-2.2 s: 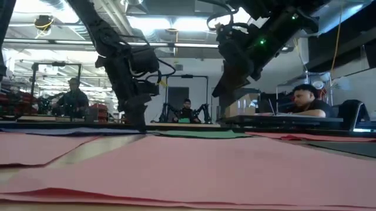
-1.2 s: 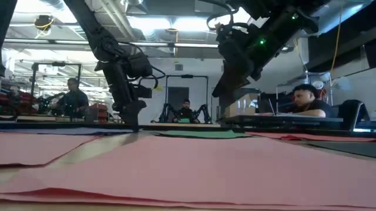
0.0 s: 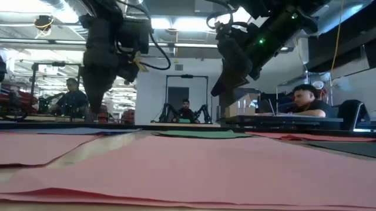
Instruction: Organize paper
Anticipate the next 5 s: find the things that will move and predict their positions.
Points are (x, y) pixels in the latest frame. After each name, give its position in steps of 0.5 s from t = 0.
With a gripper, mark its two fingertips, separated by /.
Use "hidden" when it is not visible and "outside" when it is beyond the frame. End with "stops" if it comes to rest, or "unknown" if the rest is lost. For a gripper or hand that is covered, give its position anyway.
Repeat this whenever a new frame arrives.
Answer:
pink paper sheet: (29, 147) (29, 147) (15, 141) stops
small pink paper stack: (29, 148) (29, 148) (15, 141) stops
left gripper: (95, 114)/(97, 114) (41, 139)/(44, 139) (0, 147)/(0, 147) (25, 125)/(26, 125) (73, 124)/(76, 124) (89, 126)/(92, 126) (91, 129)/(93, 129) (92, 133)/(94, 133) (88, 130)/(92, 130) (76, 118)/(85, 118) (77, 123)/(85, 123)

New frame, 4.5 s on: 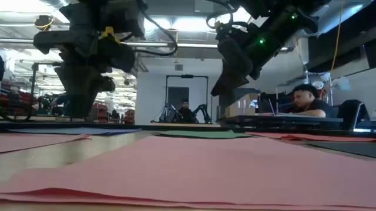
left gripper: (76, 118)/(85, 118) (77, 123)/(85, 123) (77, 129)/(87, 129) (77, 133)/(87, 133) (73, 136)/(81, 136) (67, 136)/(71, 136) (65, 135)/(72, 136) (71, 132)/(80, 133) (70, 136)/(80, 136) (72, 135)/(81, 135) (75, 133)/(84, 133)

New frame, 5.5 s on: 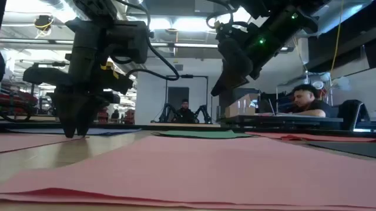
pink paper sheet: (16, 141) (15, 138) (16, 141) (16, 141) (16, 141) (16, 141) (21, 142) (26, 143) stops
left gripper: (69, 137)/(82, 137) (65, 135)/(69, 135) (73, 132)/(78, 132) (73, 134)/(81, 135) (73, 135)/(83, 135) (75, 135)/(78, 135) (91, 128)/(95, 129) (106, 122)/(111, 123) (110, 126)/(118, 127) (103, 137)/(111, 138) (102, 133)/(105, 133)
right gripper: (211, 94)/(214, 96) (211, 94)/(214, 96) (211, 94)/(214, 96) (211, 94)/(214, 96) (211, 94)/(214, 96) (211, 94)/(214, 96) (214, 96)/(217, 98) (217, 98)/(220, 99) (219, 99)/(222, 100) stops

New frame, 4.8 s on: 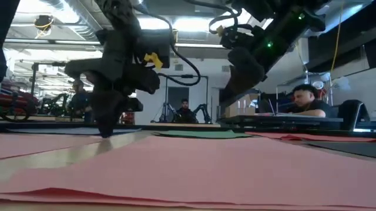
pink paper sheet: (29, 144) (29, 143) (29, 144) (27, 143) (26, 143) (27, 144) (26, 143) (19, 131) (28, 123) (68, 144) (109, 166)
left gripper: (104, 137)/(107, 137) (99, 127)/(102, 127) (98, 128)/(106, 130) (96, 133)/(109, 136) (98, 133)/(110, 137) (101, 132)/(113, 136) (93, 138)/(106, 140) (88, 138)/(97, 140) (104, 132)/(107, 133) (144, 113)/(147, 113) (184, 94)/(187, 93)
right gripper: (219, 99)/(222, 101) (220, 100)/(223, 101) (220, 100)/(223, 102) (220, 101)/(223, 103) (220, 101)/(223, 103) (221, 101)/(224, 103) (222, 101)/(224, 103) (222, 102)/(225, 103) (228, 98)/(231, 100) (243, 88)/(246, 90) (258, 77)/(261, 80)

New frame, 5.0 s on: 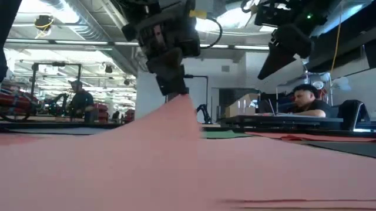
pink paper sheet: (109, 166) (187, 151) (202, 148) (213, 149) (221, 151) (223, 155) (223, 159) (223, 159) (223, 159) (223, 160) (221, 162)
left gripper: (184, 94)/(187, 93) (211, 77)/(214, 76) (230, 80)/(232, 78) (243, 86)/(245, 84) (252, 84)/(254, 80) (256, 74)/(259, 68) (244, 68)/(246, 62) (141, 94)/(145, 94) (103, 130)/(109, 130) (80, 153)/(89, 152) (69, 155)/(79, 153)
right gripper: (258, 77)/(261, 80) (258, 77)/(261, 80) (258, 78)/(261, 80) (259, 78)/(262, 80) (259, 78)/(262, 80) (260, 79)/(263, 81) (264, 81)/(268, 84) (282, 86)/(287, 88) (325, 129)/(333, 130) (347, 155)/(358, 157) (342, 155)/(354, 158)

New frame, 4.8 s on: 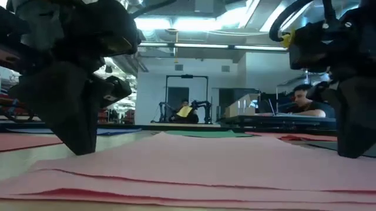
pink paper sheet: (222, 162) (220, 163) (220, 163) (219, 164) (219, 164) (214, 164) (207, 165) (207, 167) stops
left gripper: (81, 154)/(92, 152) (52, 156)/(61, 154) (3, 158)/(16, 156) (5, 164)/(19, 161) (7, 167)/(22, 164) (29, 160)/(51, 159) (17, 161)/(39, 161) (5, 163)/(11, 162) (0, 166)/(0, 164) (0, 169)/(0, 167) (0, 171)/(0, 168)
right gripper: (342, 155)/(354, 158) (342, 155)/(354, 158) (375, 155)/(375, 158) (375, 163)/(375, 165) (375, 163)/(375, 165) (375, 163)/(375, 165) (375, 163)/(375, 165) outside outside outside outside

